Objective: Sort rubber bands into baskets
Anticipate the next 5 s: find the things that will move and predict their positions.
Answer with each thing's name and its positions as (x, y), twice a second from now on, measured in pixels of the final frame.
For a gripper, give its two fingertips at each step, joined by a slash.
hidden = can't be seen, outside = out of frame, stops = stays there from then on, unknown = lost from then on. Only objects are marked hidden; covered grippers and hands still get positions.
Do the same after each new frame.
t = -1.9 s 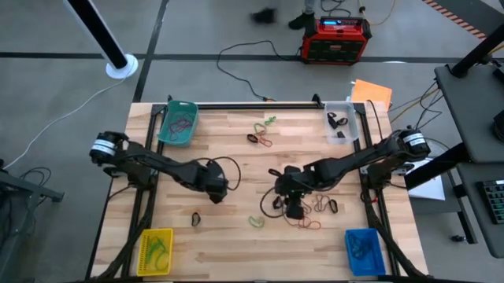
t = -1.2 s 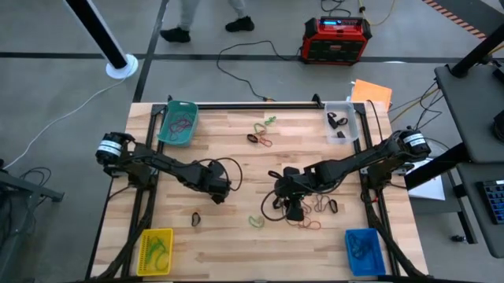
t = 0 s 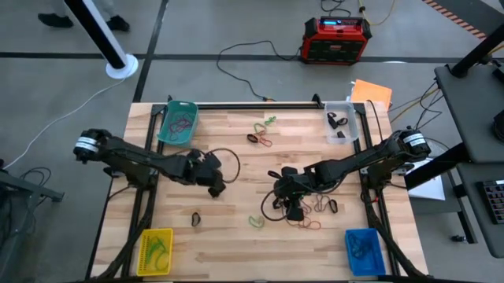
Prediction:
robot's left gripper: (215, 170)/(215, 170) (213, 160)/(213, 160) (211, 171)/(216, 176) (210, 175)/(217, 181) (212, 178)/(214, 180) (215, 178)/(215, 178) (216, 173)/(216, 173) (214, 159)/(214, 159) (198, 128)/(198, 128) (172, 107)/(172, 107) (169, 113)/(170, 113)
robot's right gripper: (279, 204)/(278, 198) (273, 203)/(272, 196) (270, 197)/(269, 191) (271, 198)/(271, 192) (270, 198)/(269, 192) stops

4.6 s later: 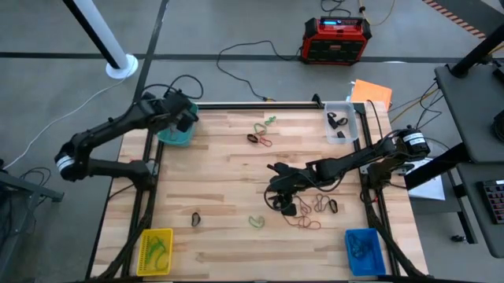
robot's left gripper: (169, 109)/(169, 109) (169, 113)/(170, 114) (179, 117)/(185, 120) (218, 148)/(220, 154) (232, 173)/(232, 180) (232, 174)/(232, 181) (233, 174)/(233, 180) (234, 173)/(234, 180) (236, 173)/(236, 180) stops
robot's right gripper: (267, 198)/(267, 192) (267, 198)/(266, 192) (267, 197)/(266, 191) (272, 192)/(273, 186) (279, 199)/(279, 193) (280, 203)/(280, 197) (278, 202)/(278, 199) (274, 190)/(274, 190) (317, 117)/(317, 116) (343, 119)/(343, 119) (339, 120)/(343, 117)

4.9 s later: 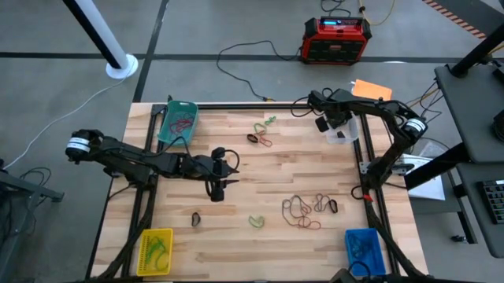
gray rubber band: (300, 207) (300, 207) (300, 207) (300, 207) (300, 207) (300, 207) hidden hidden (283, 200) (277, 197) hidden
robot's left gripper: (239, 173)/(239, 180) (239, 173)/(239, 180) (239, 173)/(239, 180) (239, 173)/(239, 180) (240, 174)/(241, 181) (243, 176)/(244, 183) (244, 176)/(244, 183) (244, 176)/(244, 183) (247, 175)/(247, 182) (251, 174)/(252, 181) (251, 174)/(251, 181)
robot's right gripper: (339, 119)/(343, 118) (338, 120)/(344, 117) (337, 125)/(345, 121) (327, 124)/(335, 119) (306, 159)/(310, 151) (292, 197)/(293, 188) (292, 205)/(291, 197) (289, 202)/(289, 201) (280, 196)/(280, 196) (274, 192)/(274, 192) (299, 227)/(299, 227)

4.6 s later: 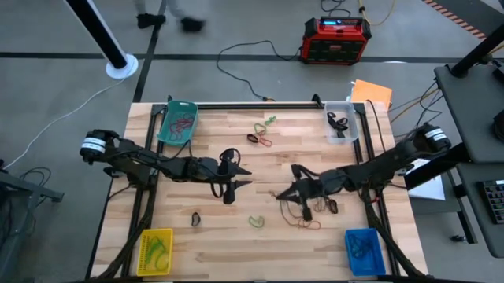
gray rubber band: (275, 196) hidden hidden hidden hidden hidden (359, 248) stops
red rubber band: (307, 222) (307, 222) (307, 222) (307, 222) (307, 222) (307, 222) (307, 222) (307, 222) hidden hidden (305, 208)
robot's left gripper: (251, 174)/(252, 181) (251, 174)/(251, 181) (254, 173)/(254, 180) (256, 172)/(256, 179) (255, 172)/(256, 179) (255, 175)/(255, 182) (267, 184)/(267, 191) (273, 183)/(273, 190) (250, 167)/(250, 175) (238, 169)/(239, 177) (241, 171)/(242, 179)
robot's right gripper: (276, 198)/(276, 198) (307, 234)/(307, 233) (348, 242)/(348, 242) (370, 251)/(370, 251) (367, 248)/(368, 247) (349, 243)/(353, 237) (324, 219)/(326, 212) (312, 202)/(316, 196) (306, 212)/(309, 208) (305, 211)/(305, 210) (297, 182)/(297, 182)

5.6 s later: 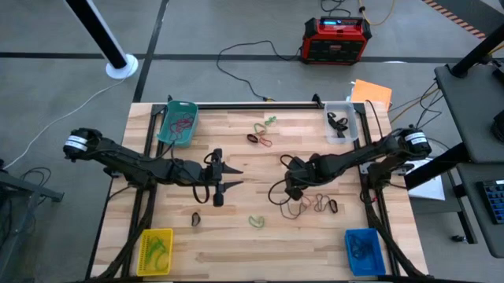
red rubber band: (304, 200) (304, 200) (304, 200) (302, 196) (257, 176) (253, 180) (247, 187) (242, 194) (237, 197) stops
robot's left gripper: (243, 174)/(243, 181) (244, 175)/(244, 182) (244, 175)/(245, 183) (251, 178)/(251, 185) (252, 180)/(253, 192) (239, 173)/(244, 186) (231, 173)/(237, 185) (234, 180)/(238, 193) (240, 194)/(242, 205) (241, 199)/(241, 199) (240, 196)/(240, 196)
robot's right gripper: (296, 179)/(298, 176) (295, 184)/(302, 177) (296, 181)/(299, 178) (289, 175)/(289, 175) (259, 174)/(259, 174) (253, 176)/(253, 176) (251, 182)/(251, 182) (241, 189)/(241, 189) (232, 191)/(232, 191) (232, 189)/(232, 189) (233, 179)/(233, 175)

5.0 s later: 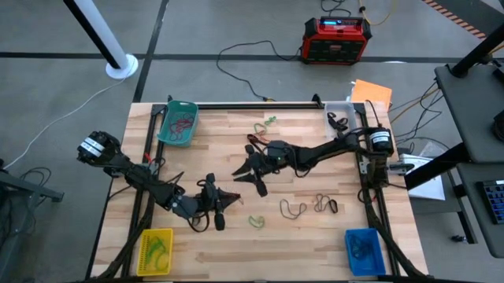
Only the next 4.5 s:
red rubber band: (238, 200) (237, 194) hidden hidden (177, 127) (178, 127) hidden (181, 124) stops
robot's left gripper: (240, 196)/(240, 196) (243, 191)/(243, 191) (197, 157)/(197, 157) (172, 131)/(172, 131) (175, 113)/(175, 113) (172, 114)/(176, 116) (185, 124)/(192, 128) (207, 158)/(213, 165) (219, 187)/(221, 197) (220, 181)/(223, 189)
robot's right gripper: (233, 179)/(233, 175) (243, 163)/(243, 155) (247, 160)/(247, 152) (246, 160)/(246, 152) (246, 159)/(246, 151) (246, 160)/(246, 151) (247, 161)/(247, 153) (253, 159)/(255, 151) (263, 156)/(267, 149) (264, 140)/(268, 132)

